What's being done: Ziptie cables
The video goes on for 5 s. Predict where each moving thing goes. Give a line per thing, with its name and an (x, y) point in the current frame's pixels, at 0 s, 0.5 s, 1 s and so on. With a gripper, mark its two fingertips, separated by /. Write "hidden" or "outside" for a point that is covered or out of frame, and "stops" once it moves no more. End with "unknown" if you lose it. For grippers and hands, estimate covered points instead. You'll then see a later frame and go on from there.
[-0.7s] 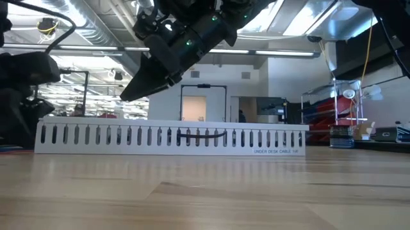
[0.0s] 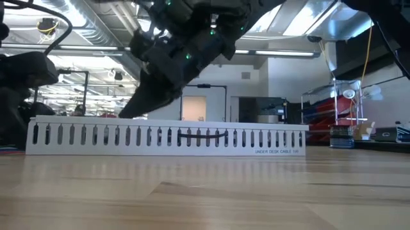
white slotted cable raceway: (167, 137) (167, 137) (168, 137) (172, 137) (179, 137) stops
robot's left gripper: (42, 151)/(29, 149) (48, 155)/(37, 154) (49, 155)/(39, 154) (49, 153)/(39, 152) (20, 157)/(1, 152) (51, 85)/(38, 79) (111, 49)/(105, 45) (127, 48)/(126, 47) (113, 54)/(112, 51) (97, 55)/(94, 52) (106, 63)/(104, 61)
robot's right gripper: (123, 112)/(126, 114) (118, 130)/(118, 130) (109, 136)/(109, 136) (110, 119)/(110, 119) (135, 100)/(135, 100) (192, 68)/(192, 68) (226, 60)/(226, 60) (267, 53)/(267, 53) (282, 42)/(282, 42) (286, 45)/(286, 45) (296, 62)/(296, 62)

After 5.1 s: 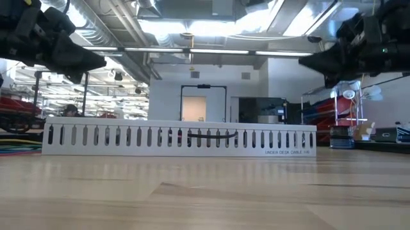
robot's right gripper: (297, 64)/(297, 64) (310, 51)/(310, 51) (311, 67)/(311, 68) (316, 65)/(316, 65) (319, 61)/(319, 61) stops

